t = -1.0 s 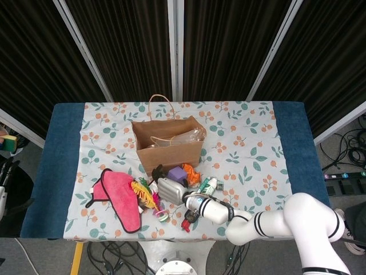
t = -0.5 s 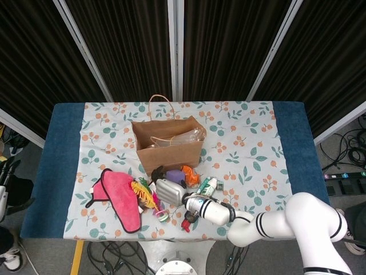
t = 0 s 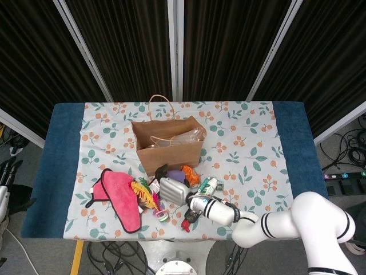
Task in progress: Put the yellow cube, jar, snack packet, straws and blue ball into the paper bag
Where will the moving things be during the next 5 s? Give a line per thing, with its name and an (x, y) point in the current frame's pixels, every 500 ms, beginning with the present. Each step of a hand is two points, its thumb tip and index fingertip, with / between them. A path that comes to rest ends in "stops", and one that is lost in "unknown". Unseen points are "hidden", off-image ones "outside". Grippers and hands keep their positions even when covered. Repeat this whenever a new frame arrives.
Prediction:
purple cube: (176, 178) (178, 176) (180, 176) (189, 176) (180, 184) (180, 184) hidden hidden hidden hidden hidden
orange snack packet: (190, 175) (192, 174) (193, 173) (198, 171) stops
yellow and green sponge: hidden hidden hidden (21, 146) (24, 157) hidden hidden hidden (19, 175) hidden hidden
right robot hand: (185, 179)/(166, 165) (190, 180)/(165, 165) (193, 181)/(167, 165) (204, 183)/(180, 166) (214, 179)/(204, 164) (197, 177)/(189, 166) (192, 177)/(183, 165) (189, 177)/(181, 162) (188, 176)/(182, 162) (187, 177)/(182, 165) (180, 177)/(175, 165)
human hand: outside outside outside (18, 145)/(20, 138) (20, 156)/(24, 150) outside outside outside outside outside outside

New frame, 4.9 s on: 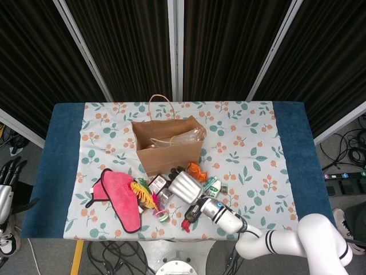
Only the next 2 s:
purple cube: hidden hidden (156, 122) (168, 121) (156, 142)
yellow and green sponge: hidden hidden (5, 156) (18, 191) hidden
right robot hand: (184, 178)/(178, 167) (164, 175)/(160, 155) (172, 121)/(176, 97) (181, 120)/(188, 96) (177, 132)/(189, 93)

